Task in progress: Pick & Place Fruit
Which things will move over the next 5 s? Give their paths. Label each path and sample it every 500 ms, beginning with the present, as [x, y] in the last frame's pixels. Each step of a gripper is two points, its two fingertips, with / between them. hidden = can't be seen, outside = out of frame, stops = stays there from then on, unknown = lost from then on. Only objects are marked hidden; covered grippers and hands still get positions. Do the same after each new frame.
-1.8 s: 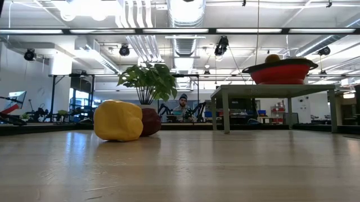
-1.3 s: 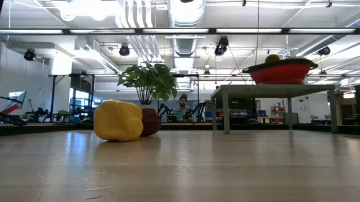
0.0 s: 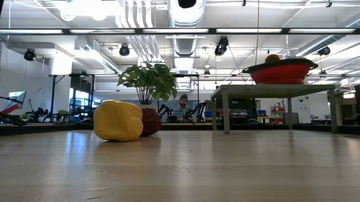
red apple: hidden hidden hidden [262, 23] [282, 35] [291, 45] [297, 53] [297, 55] [295, 56] [294, 56] [292, 57]
robot's left gripper: outside outside outside outside [200, 26]/[218, 2] [203, 23]/outside [202, 23]/outside [202, 23]/outside [203, 23]/outside [204, 20]/outside [204, 20]/outside
robot's right gripper: outside outside outside [255, 29]/[265, 22] [277, 36]/[289, 31] [282, 48]/[295, 42] [290, 60]/[302, 50] [288, 60]/[300, 51] [288, 61]/[299, 51] [286, 57]/[298, 46] [284, 55]/[296, 47]

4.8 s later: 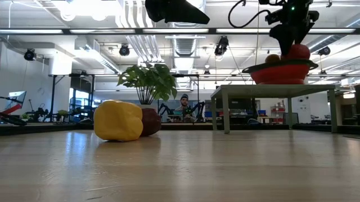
red apple: [295, 56] [288, 58] [283, 59] stops
yellow bell pepper: [118, 121] [118, 121] [118, 121] [118, 121] [118, 121] [118, 121] [119, 120] [117, 120] [128, 111] [142, 99] [210, 6]
robot's left gripper: [204, 20]/outside [204, 21]/outside [189, 42]/[199, 20] [157, 68]/[160, 57] [123, 79]/[109, 75] [126, 85]/[112, 86] [126, 107]/[110, 110] [119, 121]/[103, 126] [123, 122]/[109, 125] [139, 110]/[134, 101] [210, 26]/outside
robot's right gripper: [284, 55]/[297, 47] [279, 46]/[293, 39] [262, 24]/[274, 28] outside/[266, 5] outside/[272, 4] [276, 10]/[275, 18] [271, 10]/[271, 16] [268, 7]/[270, 15] [268, 7]/[269, 15] [267, 2]/[265, 11] outside

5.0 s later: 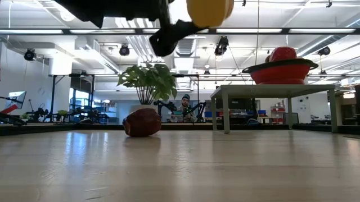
yellow bell pepper: [210, 6] hidden hidden hidden hidden hidden hidden hidden hidden [269, 16] [289, 24]
robot's left gripper: [210, 26]/outside outside outside outside outside outside outside outside outside stops
robot's right gripper: outside outside outside outside outside outside outside outside outside [263, 23]/[276, 20] [282, 29]/[298, 26]

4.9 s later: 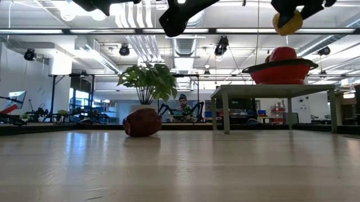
yellow bell pepper: [287, 22] [297, 30] [303, 40] [304, 49] [304, 51] stops
robot's left gripper: outside outside outside outside outside outside outside outside [218, 3]/outside [157, 73]/[169, 71] [129, 90]/[144, 91]
robot's right gripper: [278, 27]/[294, 24] [292, 35]/[310, 30] [294, 48]/[314, 41] [294, 57]/[313, 50] [292, 58]/[314, 51] [291, 55]/[312, 47] [288, 53]/[309, 45] [285, 43]/[306, 36] [268, 32]/[284, 33] [245, 11]/[252, 20] [234, 1]/[239, 12]

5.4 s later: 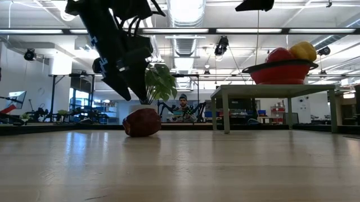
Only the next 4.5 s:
dark red fruit: [142, 122] [142, 122] [143, 122] [160, 107] [176, 91] [206, 40] [218, 9] [223, 1] stops
robot's left gripper: [127, 97]/[142, 98] [128, 114]/[143, 118] [132, 124]/[146, 127] [133, 125]/[144, 127] [163, 102]/[174, 97] [211, 41]/[214, 23] [215, 11]/[223, 1] [223, 5]/outside stops
robot's right gripper: outside/[235, 11] outside/[235, 11] outside/[232, 12] outside/[232, 13] outside/[229, 6] outside outside outside/[222, 0] outside outside

